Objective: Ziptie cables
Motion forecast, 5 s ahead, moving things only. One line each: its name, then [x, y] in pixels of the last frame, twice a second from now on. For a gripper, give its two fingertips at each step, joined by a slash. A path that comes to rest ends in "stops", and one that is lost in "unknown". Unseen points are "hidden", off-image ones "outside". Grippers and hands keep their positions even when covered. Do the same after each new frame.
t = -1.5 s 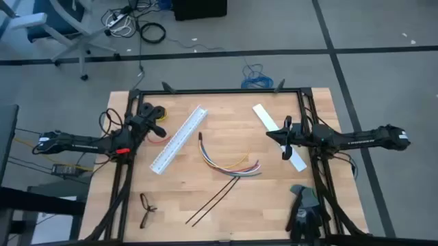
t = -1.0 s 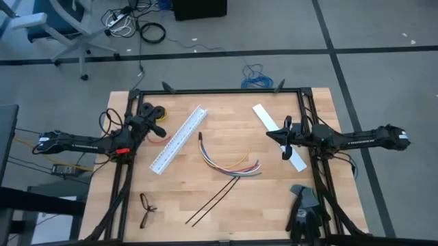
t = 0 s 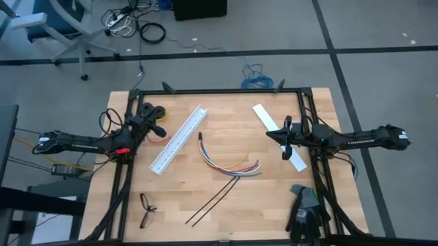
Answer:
robot's left gripper: [157, 109]/[158, 109] [157, 109]/[158, 109] [157, 109]/[158, 109] [157, 108]/[158, 109] [162, 111]/[163, 112] [172, 119]/[173, 120] [190, 122]/[190, 124] [210, 129]/[210, 130] [218, 144]/[219, 145] [222, 157]/[222, 158] [232, 171]/[232, 173]

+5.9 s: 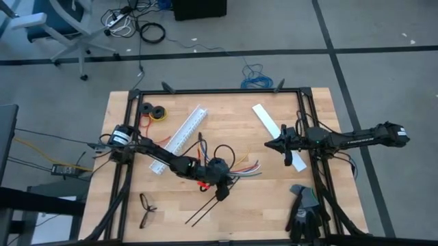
black zip tie: [211, 200] [211, 200] [211, 200] [210, 185] [209, 169] [208, 156] [210, 153] [211, 148] [211, 141] [211, 151] [206, 158]
robot's left gripper: [232, 179]/[233, 183] [229, 178]/[230, 181] [232, 181]/[234, 183] [234, 180]/[234, 180] [228, 153]/[228, 153] [219, 135]/[219, 135] [221, 136]/[221, 136] [225, 134]/[225, 134] [225, 127]/[225, 127] [228, 135]/[228, 135] [220, 137]/[220, 137]
robot's right gripper: [265, 145]/[265, 145] [265, 149]/[265, 149] [264, 149]/[264, 149] [264, 148]/[264, 148] [263, 145]/[263, 145] [249, 138]/[249, 138] [233, 137]/[233, 137] [233, 139]/[233, 139] [232, 143]/[232, 143] [230, 135]/[230, 135] [240, 134]/[240, 134]

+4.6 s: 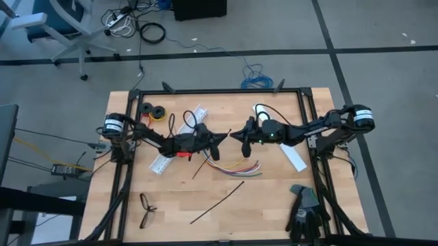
black zip tie: [211, 154] [204, 159] [207, 158] [209, 157] [209, 157] [209, 157] [210, 158] [212, 160] stops
robot's left gripper: [227, 135]/[227, 135] [220, 139]/[220, 139] [224, 140]/[224, 140] [226, 139]/[226, 139] [225, 137]/[225, 137] [228, 137]/[228, 137] [229, 138]/[229, 138] [229, 141]/[230, 142] [233, 140]/[234, 141] stops

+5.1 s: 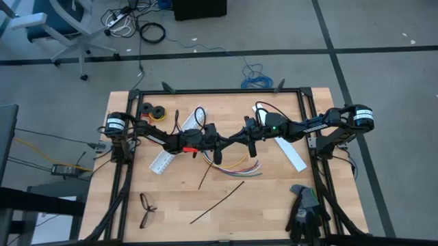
black zip tie: [213, 163] [212, 162] [213, 164] [213, 165] [213, 162] [214, 155] [214, 152] [214, 150] [214, 148] stops
robot's left gripper: [234, 140]/[234, 141] [234, 141]/[234, 142] [234, 141]/[234, 141] [233, 141]/[233, 141] [227, 138]/[227, 138] [227, 130]/[227, 130] [226, 126]/[226, 126] [227, 123]/[227, 123] stops
robot's right gripper: [230, 140]/[230, 140] [230, 141]/[230, 141] [230, 142]/[230, 142] [230, 141]/[230, 139] [231, 143]/[231, 138] [224, 155]/[223, 150] [213, 163]/[211, 160] [210, 167]/[209, 165] stops

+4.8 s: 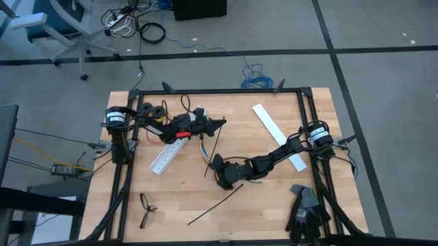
black zip tie: [215, 146] [218, 146] [218, 146] [212, 150] [207, 154] [206, 159] [208, 160] [209, 157] [211, 155] stops
robot's left gripper: [226, 121]/[226, 121] [229, 122]/[229, 122] [229, 122]/[229, 122] [228, 125]/[228, 125] [215, 127]/[215, 127] [214, 132]/[214, 132] [219, 136]/[219, 136] [220, 136]/[220, 136] [219, 128]/[219, 128] stops
robot's right gripper: [211, 167]/[209, 165] [211, 165]/[209, 164] [210, 165]/[210, 165] [212, 161]/[212, 161] [213, 160]/[213, 160] [214, 157]/[214, 157] [221, 155]/[221, 155] [221, 158]/[221, 158] [216, 161]/[216, 161] [212, 167]/[211, 166] [214, 171]/[213, 170]

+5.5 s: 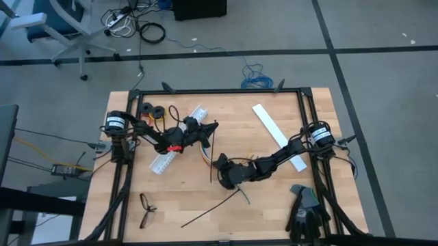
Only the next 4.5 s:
black zip tie: [212, 151] [214, 150] [216, 149] [221, 147] [221, 148] [214, 146] stops
robot's left gripper: [218, 124]/[218, 124] [218, 123]/[218, 123] [222, 122]/[222, 122] [229, 124]/[229, 124] [230, 126]/[230, 126] [220, 120]/[220, 120] [213, 117]/[213, 117] stops
robot's right gripper: [216, 164]/[215, 163] [215, 167]/[214, 167] [215, 169]/[213, 169] [215, 162]/[214, 162] [214, 159]/[214, 159] [217, 159]/[215, 158] [215, 162]/[213, 161] [214, 159]/[212, 158] [215, 152]/[213, 151] [216, 147]/[215, 146]

